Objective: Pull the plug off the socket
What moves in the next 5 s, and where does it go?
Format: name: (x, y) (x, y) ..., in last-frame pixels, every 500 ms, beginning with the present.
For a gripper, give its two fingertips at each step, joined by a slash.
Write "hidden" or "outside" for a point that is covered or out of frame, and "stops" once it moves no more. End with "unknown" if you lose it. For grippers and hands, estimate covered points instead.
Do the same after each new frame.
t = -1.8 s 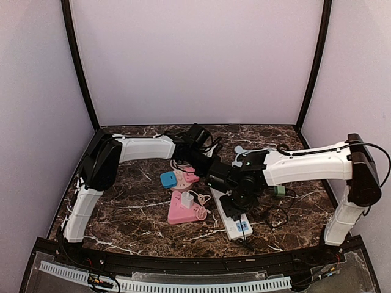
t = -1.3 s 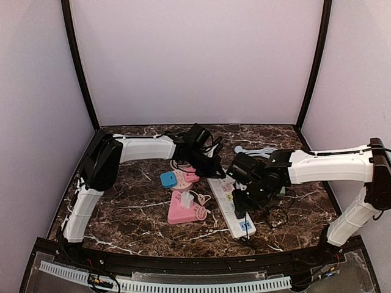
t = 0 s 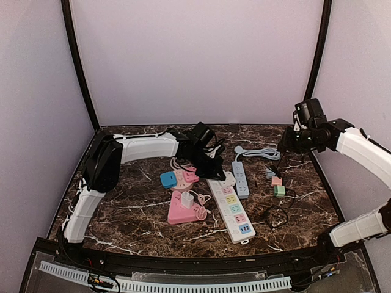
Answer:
black power adapter: (285, 143) (308, 133) (306, 142) (309, 143) (310, 140) (302, 147) (298, 151) (296, 154) hidden hidden hidden
robot's left gripper: (224, 180)/(225, 180) (224, 180)/(225, 180) (224, 180)/(225, 180) (224, 180)/(225, 180) (224, 180)/(225, 180) (224, 181)/(225, 181) (224, 181)/(225, 181) (226, 177)/(226, 177) (218, 178)/(218, 178) (213, 179)/(213, 179) (213, 180)/(213, 180)
robot's right gripper: (281, 143)/(286, 145) (306, 134)/(310, 137) (301, 145)/(305, 148) (305, 144)/(308, 147) (305, 141)/(309, 144) (294, 147)/(297, 150) (294, 147)/(300, 153) (295, 148)/(304, 155) (259, 155)/(270, 158) (226, 170)/(237, 171) (221, 177)/(232, 178)

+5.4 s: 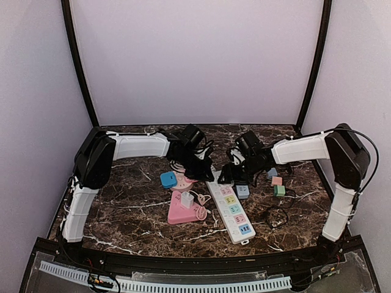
white square plug: (225, 178) (224, 178) (223, 178) (223, 178) (224, 176) (223, 162) (229, 147) (214, 138) (221, 143) (225, 147) (225, 148)
robot's left gripper: (213, 180)/(213, 180) (213, 180)/(213, 180) (213, 180)/(213, 180) (214, 180)/(214, 180) (215, 180)/(216, 180) (216, 179)/(217, 179) (217, 173)/(218, 173) (193, 173)/(194, 173) (186, 173)/(187, 173) stops
robot's right gripper: (219, 182)/(230, 183) (218, 176)/(228, 178) (220, 176)/(225, 177) (221, 178)/(224, 179) (222, 177)/(225, 177) (221, 166)/(224, 166) (228, 145)/(231, 146) (213, 137)/(215, 138) (221, 143)/(223, 144) (223, 144)/(230, 148) (220, 138)/(232, 142)

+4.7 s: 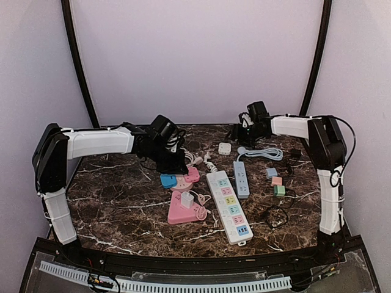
robot's left gripper: (186, 172)/(187, 172) (174, 171)/(176, 171) (152, 177)/(160, 174) (159, 180)/(166, 174) (161, 183)/(168, 177) (162, 184)/(169, 178) (166, 182)/(169, 178) (168, 178)/(170, 175) stops
robot's right gripper: (225, 139)/(236, 143) (206, 148)/(216, 150) (182, 161)/(190, 162) (184, 166)/(195, 165) (185, 170)/(198, 169) (186, 174)/(197, 174) stops

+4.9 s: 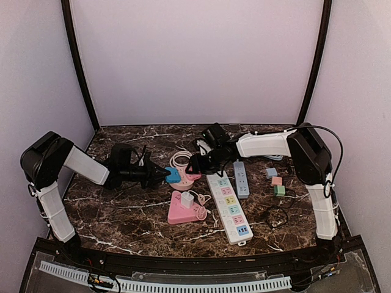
blue square plug: (172, 175) (173, 174) (173, 171) (167, 160) (152, 155) (130, 162) (126, 168) (129, 169) stops
robot's left gripper: (169, 176)/(170, 173) (170, 175)/(170, 172) (171, 172)/(171, 169) (170, 165)/(170, 162) (149, 148)/(152, 146) (125, 161)/(129, 161) (123, 164)/(129, 165) (126, 165)/(136, 165) (145, 169)/(153, 166) (161, 176)/(167, 170) (167, 183)/(173, 178)

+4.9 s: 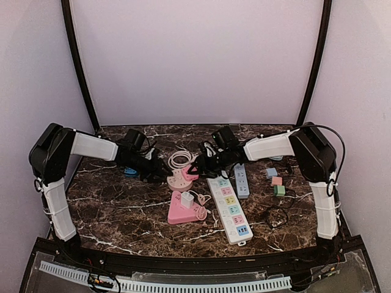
pink square plug: (190, 173) (189, 172) (189, 172) (189, 172) (190, 171) (191, 170) (192, 170) (188, 165) (194, 154) (211, 141) hidden
robot's left gripper: (166, 180)/(172, 174) (167, 184)/(174, 179) (167, 183)/(174, 178) (168, 182)/(175, 178) (169, 182)/(176, 178) (169, 182)/(176, 177) (170, 182)/(177, 177) (170, 181)/(178, 177) (169, 179)/(177, 175) (167, 170)/(176, 167) (166, 168)/(175, 164)
robot's right gripper: (189, 173)/(196, 176) (190, 173)/(195, 175) (189, 172)/(194, 173) (188, 171)/(192, 173) (184, 174)/(188, 176) (187, 174)/(189, 175) (188, 173)/(190, 175) (185, 168)/(186, 169) (191, 157)/(193, 158) (218, 142)/(221, 142) (253, 138)/(255, 138)

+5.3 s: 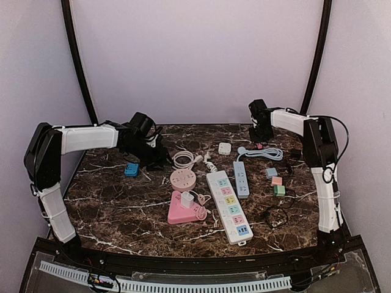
robot's left gripper: (165, 169)/(174, 165) (165, 170)/(174, 165) (165, 170)/(174, 166) (169, 185)/(179, 181) (163, 193)/(172, 190) (164, 202)/(174, 198) (168, 209)/(176, 204) (168, 212)/(177, 208) (170, 213)/(179, 208) stops
robot's right gripper: (258, 140)/(261, 140) (255, 143)/(261, 142) (251, 142)/(261, 141) (232, 143)/(243, 143) (195, 167)/(207, 162) (180, 188)/(192, 179) (182, 201)/(191, 194) (183, 202)/(189, 198) stops

